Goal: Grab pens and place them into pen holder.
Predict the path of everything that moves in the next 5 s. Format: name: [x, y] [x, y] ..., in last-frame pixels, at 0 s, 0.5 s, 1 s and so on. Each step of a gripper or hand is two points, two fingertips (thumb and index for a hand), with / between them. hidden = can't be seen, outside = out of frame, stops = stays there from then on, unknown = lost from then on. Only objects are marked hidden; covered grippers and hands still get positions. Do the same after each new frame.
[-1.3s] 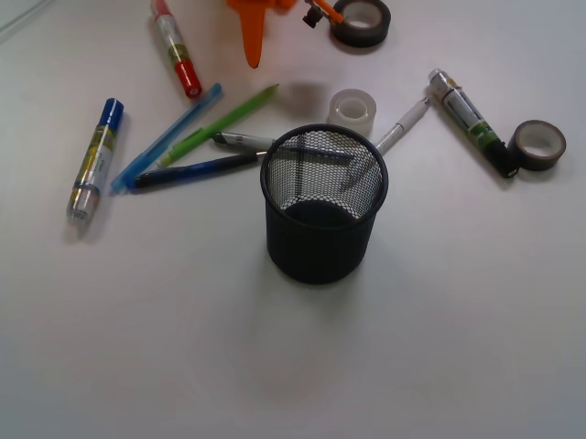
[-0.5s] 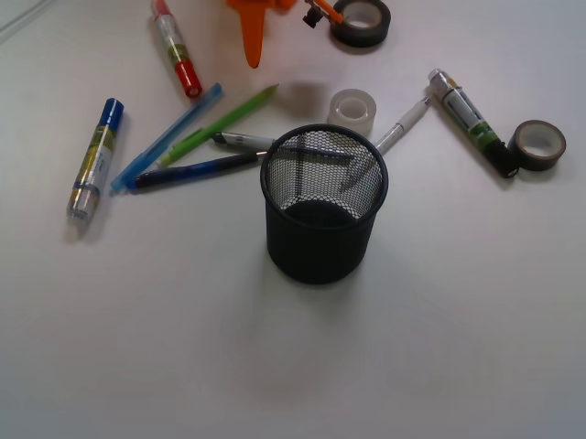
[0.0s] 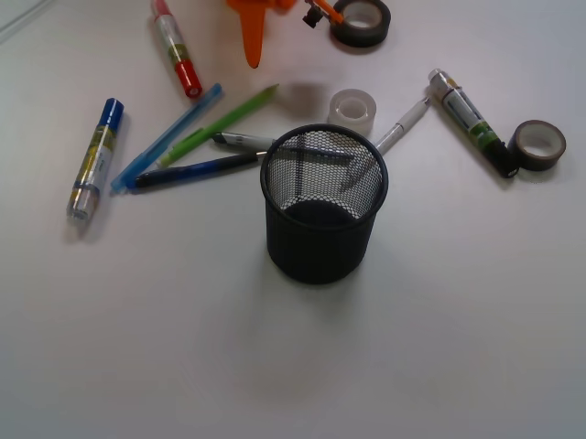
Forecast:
light blue pen: [167, 138] [167, 138] [167, 138] [167, 138] [168, 139] [167, 116] [183, 3] [337, 46] [337, 164] [312, 219] [319, 210]
green pen: [218, 126] [218, 126] [218, 126] [218, 126] [219, 121] [223, 101] stops
silver pen: [283, 146] [283, 146] [283, 146] [283, 146] [288, 145] [306, 139] stops
dark blue and black pen: [198, 170] [198, 170] [198, 170] [198, 170] [211, 181] [262, 223] stops
red-capped marker: [175, 47] [175, 47] [175, 47] [175, 47] hidden hidden [130, 35] [122, 33] stops
gripper: [254, 65]/[254, 65] [254, 65]/[254, 65] [217, 70]/[210, 70] [191, 100]/[172, 99] [206, 119]/[187, 118] [176, 121]/[171, 121] outside [369, 80]/[360, 81] [368, 168]/[327, 170] [250, 119]/[206, 117] [243, 67]/[211, 74]

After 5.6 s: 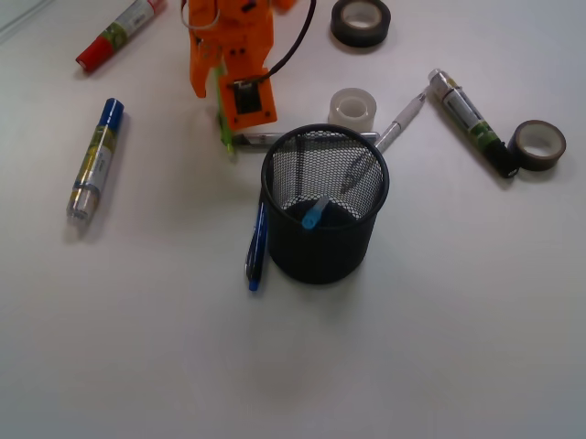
green pen: [223, 100] [219, 94] [199, 68] [280, 0] [336, 88] [317, 159] [309, 187] stops
silver pen: [306, 139] [310, 139] [331, 139] [331, 139] [331, 139] [331, 139] [331, 139] [331, 139] [330, 140] [330, 144] [318, 77]
white pen: [385, 142] [389, 144] [411, 155] stops
gripper: [245, 86]/[216, 94] [235, 101]/[227, 102] [212, 84]/[207, 84] [279, 2]/[271, 2] [340, 113]/[332, 113] [329, 155]/[289, 156] [325, 77]/[300, 82] [344, 71]/[336, 86] [321, 111]/[315, 130] [318, 137]/[316, 147] [300, 97]/[297, 102]

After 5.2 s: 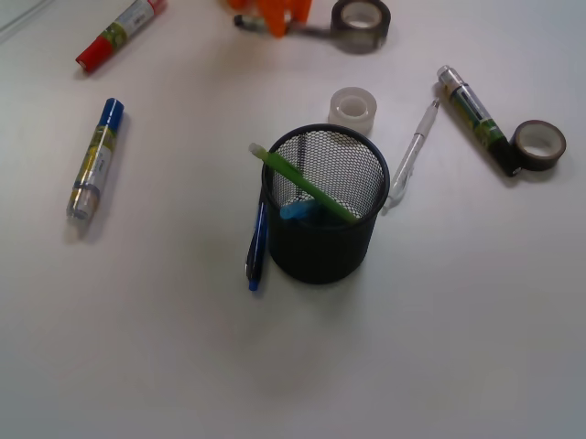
light blue pen: [313, 210] [313, 210] [313, 210] [335, 210] [330, 210] stops
green pen: [309, 187] [309, 187] [309, 187] [312, 166] stops
silver pen: [309, 31] [308, 35] [323, 80] [338, 193] stops
white pen: [411, 155] [411, 155] [411, 155] [411, 155] [411, 155] [411, 155] [411, 155] [421, 159] [434, 157] [425, 104] [459, 55]
gripper: [293, 42]/[287, 44] [311, 68]/[301, 67] [329, 123]/[316, 123] [384, 123]/[345, 122] [457, 96]/[436, 107] [447, 112]/[419, 122] [443, 117]/[415, 123] [439, 144]/[419, 148] [419, 155]/[413, 156] [428, 88]/[421, 90] [465, 62]/[456, 65]

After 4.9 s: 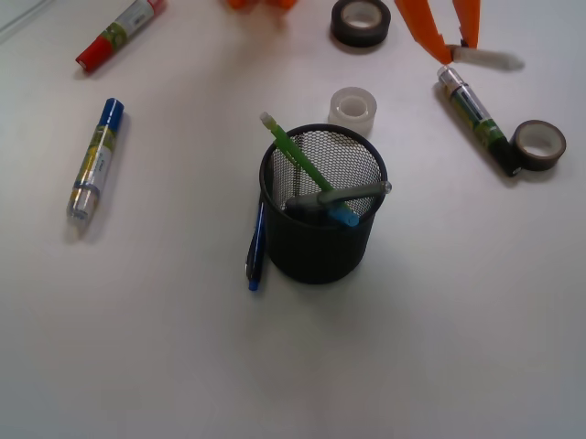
light blue pen: [330, 210] [330, 210] [330, 210] [321, 221] stops
green pen: [309, 169] [309, 169] [309, 169] [304, 190] [303, 195] stops
silver pen: [337, 196] [337, 196] [337, 196] [326, 210] stops
white pen: [481, 57] [374, 46] [356, 56] [326, 172] [320, 200] stops
dark blue and black pen: [261, 223] [261, 223] [261, 223] [261, 223] [254, 216] [206, 165] [200, 146] [202, 142] [202, 142] [203, 140] [205, 136]
human hand: outside outside outside outside [244, 163]/[253, 183] [205, 149]/[218, 167] outside outside outside outside outside
gripper: [471, 63]/[463, 66] [389, 63]/[378, 63] [364, 96]/[354, 96] [352, 101]/[317, 101] [388, 128]/[364, 123] [333, 100]/[304, 98] [249, 68]/[218, 66] [253, 75]/[232, 78] [234, 96]/[221, 107] [227, 114]/[217, 129] [229, 136]/[222, 152]

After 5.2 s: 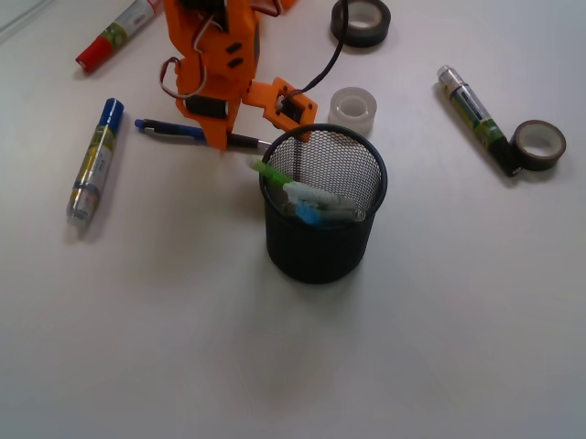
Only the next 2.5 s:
dark blue and black pen: [206, 134] [164, 38] [260, 70] [355, 101] [340, 152] [339, 185]
gripper: [228, 136]/[226, 141] [185, 61]/[179, 63] outside [365, 106]/[354, 108] [350, 134]/[302, 132] [253, 67]/[251, 66]

